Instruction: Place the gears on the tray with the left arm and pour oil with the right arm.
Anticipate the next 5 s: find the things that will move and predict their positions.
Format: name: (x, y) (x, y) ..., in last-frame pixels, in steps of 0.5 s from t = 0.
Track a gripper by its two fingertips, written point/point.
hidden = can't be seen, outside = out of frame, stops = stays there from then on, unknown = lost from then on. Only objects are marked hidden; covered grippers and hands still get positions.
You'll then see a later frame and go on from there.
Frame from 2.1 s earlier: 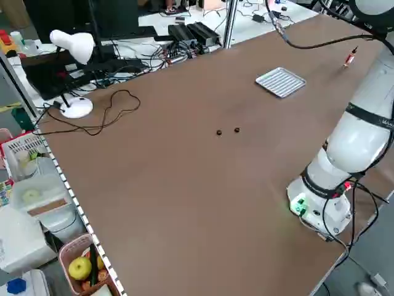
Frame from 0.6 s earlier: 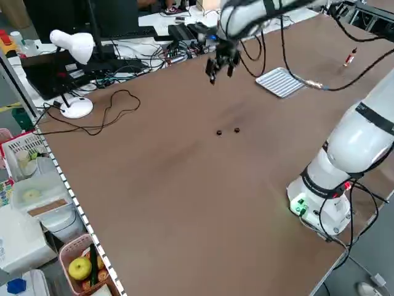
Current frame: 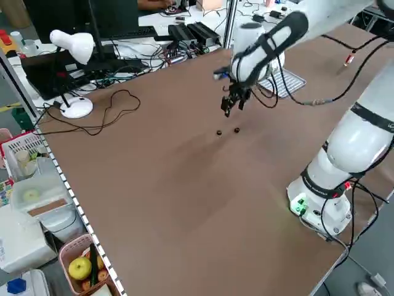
small black gear: (237, 130) (237, 130) (237, 130) (237, 130) (236, 123) (235, 112) (259, 92) (284, 73) (283, 79) (281, 84) (281, 84)
left gripper: (227, 116)/(241, 109) (233, 128)/(243, 123) (235, 130)/(242, 126) (236, 131)/(241, 128) (236, 125)/(239, 122) (235, 113)/(238, 110) (259, 94)/(262, 92) (283, 75)/(286, 73) (278, 76)/(280, 73) (272, 77)/(275, 73) (251, 92)/(255, 88)

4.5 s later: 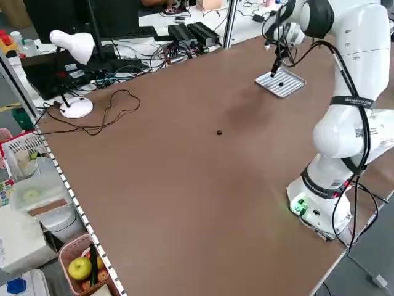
small black gear: (219, 133) (219, 133) (219, 133) (219, 133) (219, 133) (219, 133) (220, 115) (225, 99) (248, 87) (271, 75) (281, 72)
left gripper: (272, 77)/(275, 73) (251, 92)/(255, 88) (230, 108)/(236, 103) (213, 122)/(221, 116) (215, 128)/(221, 124) (217, 135)/(221, 132) (219, 118)/(222, 115) (224, 101)/(227, 99) (248, 89)/(250, 86) (271, 76)/(273, 73) (280, 74)/(282, 71)

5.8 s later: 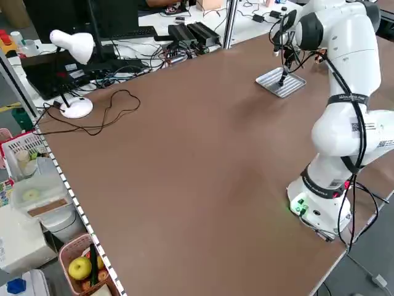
small oil bottle with red label: hidden hidden hidden (310, 59) (307, 60) (305, 62) (302, 64) (300, 68) (297, 72) (296, 74) (295, 75)
left gripper: (280, 83)/(283, 78) (263, 66)/(268, 61) (246, 48)/(252, 44) (228, 31)/(237, 27) outside outside outside outside outside outside outside
right gripper: outside outside outside (308, 66)/(304, 63) (306, 69)/(302, 66) (304, 71)/(299, 68) (301, 74)/(297, 71) (299, 78)/(295, 74) (297, 81)/(294, 78) stops

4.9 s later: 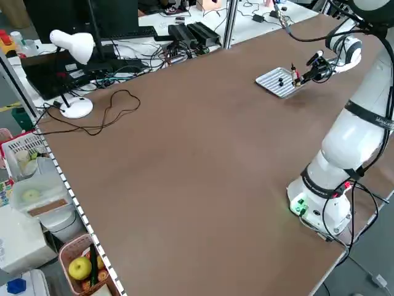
small oil bottle with red label: (295, 75) (295, 76) (295, 76) (295, 75) (295, 75) (295, 74) (295, 74) (294, 74) (292, 69) (292, 59) (294, 52)
right gripper: (295, 83)/(294, 79) (296, 83)/(295, 78) (296, 83)/(296, 76) (296, 81)/(296, 74) (296, 79)/(296, 73) (297, 78)/(296, 72) (298, 79)/(296, 72) (296, 80)/(295, 74) (294, 76)/(292, 71) (292, 66)/(289, 63) (293, 59)/(289, 56)

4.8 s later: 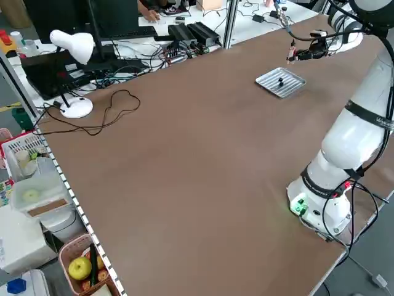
small oil bottle with red label: (292, 52) (296, 51) (301, 49) (307, 47) (314, 46) (324, 48) (334, 50) (341, 53) (345, 55) (349, 57) (352, 58)
right gripper: (291, 60)/(288, 57) (295, 58)/(292, 55) (299, 56)/(296, 53) (305, 54)/(302, 51) (312, 53)/(309, 50) (322, 55)/(319, 51) (332, 58)/(328, 54) (340, 60)/(336, 56) (344, 61)/(340, 58) (348, 63)/(344, 59) (351, 64)/(346, 60)

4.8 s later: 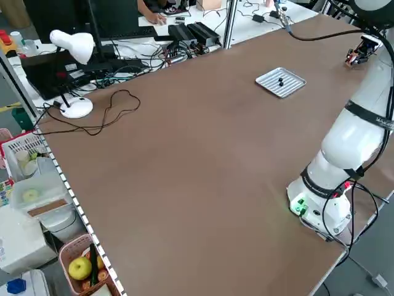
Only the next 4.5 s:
right gripper: (351, 64)/(346, 60) (350, 64)/(345, 60) (354, 65)/(344, 59) (357, 64)/(344, 57) (360, 61)/(346, 54) (363, 55)/(349, 47) (366, 48)/(352, 41) (376, 41)/(363, 37) outside outside

